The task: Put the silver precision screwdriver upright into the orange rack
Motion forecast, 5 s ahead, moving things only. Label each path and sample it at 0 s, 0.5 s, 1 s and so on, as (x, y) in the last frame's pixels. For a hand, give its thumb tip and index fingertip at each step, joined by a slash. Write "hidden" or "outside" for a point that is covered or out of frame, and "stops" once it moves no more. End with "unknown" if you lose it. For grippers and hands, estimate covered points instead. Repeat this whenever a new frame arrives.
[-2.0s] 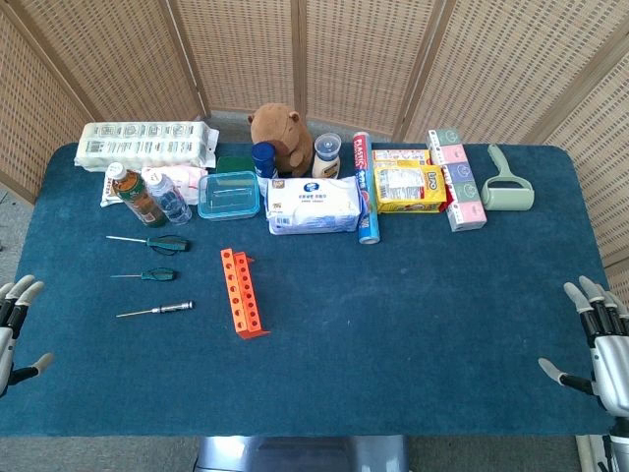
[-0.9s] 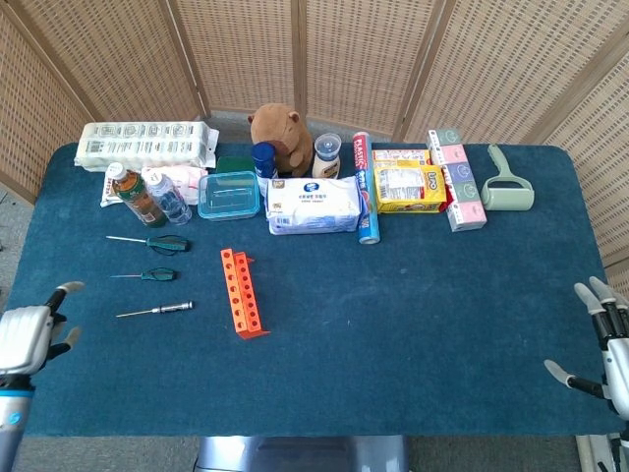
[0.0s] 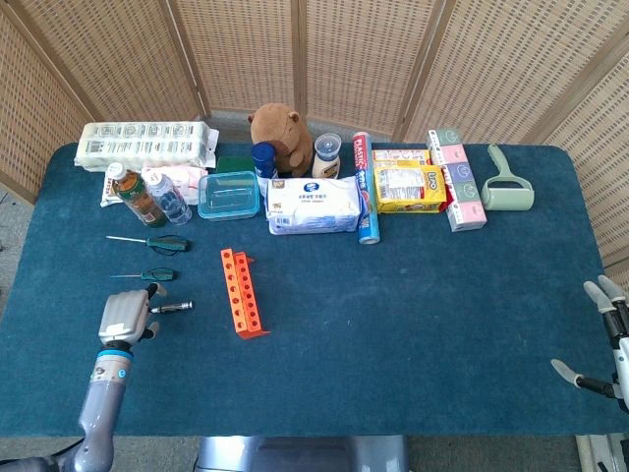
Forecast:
silver precision screwdriver: (157, 310) (157, 310) (157, 310) (157, 310) (158, 307) (159, 305) (159, 299) (154, 283) (165, 262) (183, 248) (196, 248)
left robot hand: (157, 324)/(165, 293) (174, 317)/(182, 294) (178, 318)/(186, 298) (179, 317)/(186, 301) (179, 316)/(187, 304) (175, 314)/(184, 303) (158, 304)/(168, 294) (146, 290)/(157, 277) (152, 269)/(161, 254) (169, 253)/(178, 240) (183, 252)/(192, 239)

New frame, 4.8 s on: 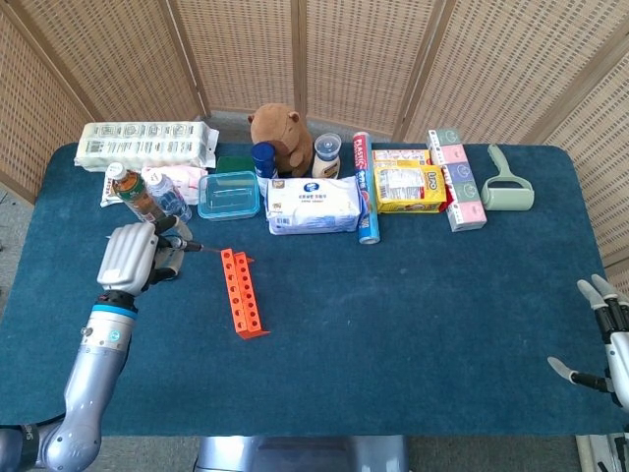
silver precision screwdriver: (195, 247) (198, 249) (202, 250) (205, 249) (204, 248) (206, 249) (208, 251) (212, 248) (216, 245) stops
left robot hand: (181, 252)/(191, 238) (185, 253)/(194, 240) (190, 254)/(199, 241) (193, 253)/(203, 241) (194, 251)/(203, 240) (197, 250)/(206, 239) (200, 252)/(209, 242) (202, 255)/(211, 233) (204, 256)/(212, 221) (203, 254)/(208, 206) (191, 266)/(195, 219)

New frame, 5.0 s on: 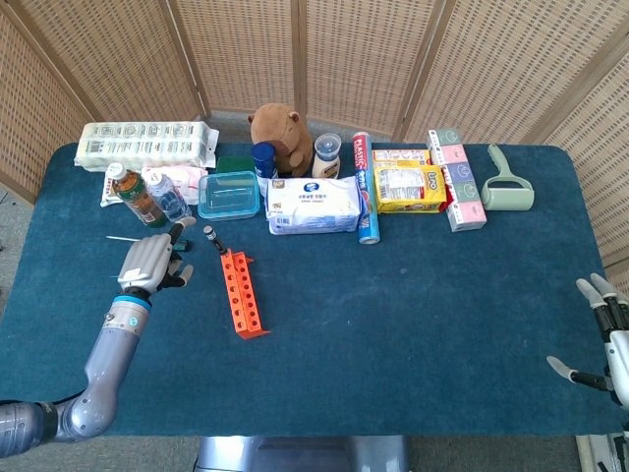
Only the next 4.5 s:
left robot hand: (191, 266)/(195, 219) (203, 269)/(208, 223) (215, 274)/(221, 227) (217, 272)/(224, 224) (227, 273)/(238, 226) (233, 275)/(246, 229) (230, 275)/(243, 230) (227, 275)/(241, 242) (217, 273)/(229, 244) (217, 266)/(228, 223)

